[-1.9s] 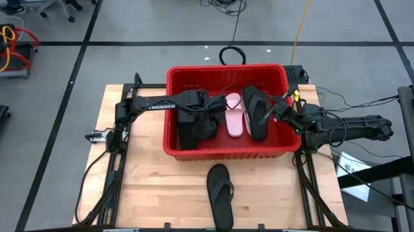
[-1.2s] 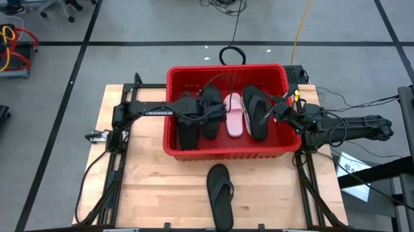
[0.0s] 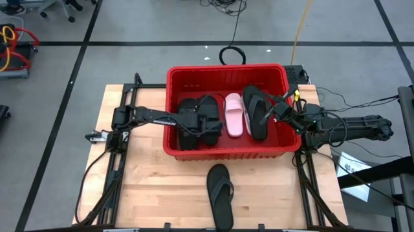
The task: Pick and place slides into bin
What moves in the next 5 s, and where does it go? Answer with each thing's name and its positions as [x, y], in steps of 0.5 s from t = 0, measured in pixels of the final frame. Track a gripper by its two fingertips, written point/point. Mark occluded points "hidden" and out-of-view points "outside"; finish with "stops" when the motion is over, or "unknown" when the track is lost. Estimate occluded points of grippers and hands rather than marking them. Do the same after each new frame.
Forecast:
robot's left gripper: [200, 116]/[202, 118] [199, 117]/[203, 119] [198, 111]/[201, 113] [196, 120]/[199, 124] [195, 147]/[197, 152] [188, 169]/[189, 174] [185, 172]/[187, 177] stops
robot's right gripper: [260, 91]/[260, 91] [260, 91]/[260, 91] [260, 91]/[260, 91] [256, 100]/[256, 100] [252, 138]/[252, 138] [263, 182]/[263, 182] [273, 207]/[273, 207] [257, 202]/[257, 201] [245, 196]/[243, 190] [237, 193]/[236, 185] [234, 191]/[235, 184]

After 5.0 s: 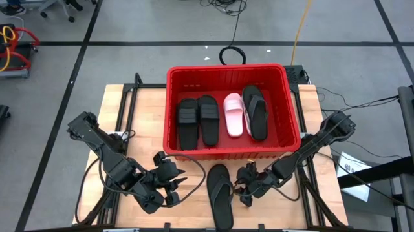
black flip-flop with grey strap: [221, 197] [219, 197] [219, 197] [220, 198] [228, 203] [230, 200] [232, 186] [232, 145] [232, 104] [235, 95] [236, 97]
robot's left gripper: [186, 172]/[187, 178] [186, 172]/[187, 178] [186, 172]/[187, 178] [185, 172]/[187, 178] [185, 172]/[187, 178] [186, 172]/[187, 178] [186, 172]/[187, 178] [186, 172]/[187, 178] [187, 169]/[189, 175] [189, 165]/[191, 170] [190, 162]/[192, 168]
robot's right gripper: [234, 191]/[235, 184] [229, 193]/[230, 186] [227, 190]/[229, 183] [228, 191]/[229, 185] [228, 188]/[228, 188] [230, 188]/[230, 188] [236, 174]/[236, 174] [243, 128]/[243, 128] [246, 90]/[246, 90] [246, 86]/[246, 86] [251, 89]/[251, 89]

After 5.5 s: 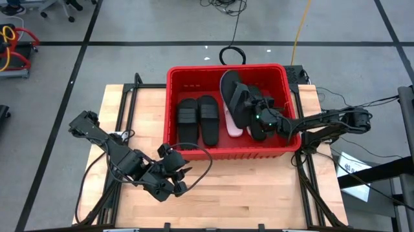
black flip-flop with grey strap: [235, 99] [237, 104] [239, 107] [238, 108] [241, 110] [243, 114] stops
robot's left gripper: [190, 162]/[192, 167] [191, 162]/[193, 167] [190, 162]/[193, 168] [190, 162]/[193, 168] [190, 165]/[192, 170] [190, 165]/[192, 171] [190, 165]/[192, 171] [190, 163]/[192, 168] [189, 153]/[190, 153] [190, 147]/[190, 147] [190, 117]/[190, 117]
robot's right gripper: [248, 92]/[248, 92] [250, 97]/[250, 97] [252, 101]/[252, 101] [251, 103]/[251, 103] [250, 103]/[252, 103] [243, 107]/[249, 105] [242, 106]/[249, 104] [244, 106]/[247, 103] [251, 113]/[251, 113] [252, 110]/[252, 110] [250, 109]/[250, 109]

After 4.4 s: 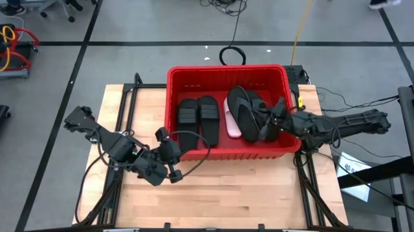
robot's left gripper: [190, 150]/[190, 150] [190, 122]/[190, 123] [189, 107]/[190, 107] [187, 104]/[188, 104] [188, 105]/[188, 105] stops
robot's right gripper: [252, 108]/[252, 108] [251, 112]/[251, 112] [242, 103]/[244, 100] [243, 105]/[247, 98] [245, 108]/[248, 101] [245, 106]/[246, 105] [244, 99]/[245, 99] [246, 98]/[246, 98] [246, 101]/[247, 101] [244, 104]/[247, 103] [241, 105]/[249, 102]

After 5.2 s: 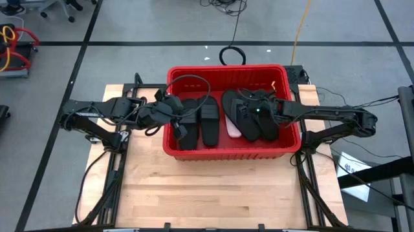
robot's left gripper: [189, 108]/[189, 109] [187, 106]/[187, 106] [175, 104]/[175, 104] [167, 113]/[167, 113] [145, 112]/[145, 112] [129, 118]/[129, 118] [125, 128]/[125, 128] [129, 153]/[129, 153] [132, 165]/[132, 165] stops
robot's right gripper: [243, 103]/[250, 100] [247, 98]/[251, 94] [257, 107]/[257, 107] [279, 126]/[279, 126] [297, 131]/[297, 131] [305, 148]/[305, 148] [313, 163]/[313, 163] [318, 172]/[318, 172] [323, 174]/[323, 174] [319, 174]/[319, 174] [313, 178]/[313, 178]

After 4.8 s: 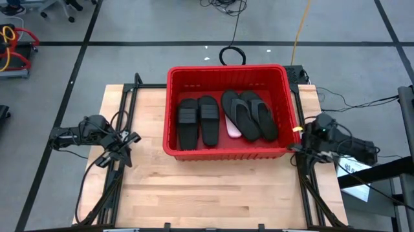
robot's left gripper: [131, 167]/[130, 168] [130, 167]/[130, 167] [130, 169]/[129, 169] [128, 172]/[127, 173] [122, 180]/[121, 180] [119, 184]/[119, 184] [126, 181]/[125, 181] stops
robot's right gripper: [310, 174]/[310, 174] [321, 183]/[321, 183] [330, 190]/[330, 190] [336, 190]/[336, 190] stops

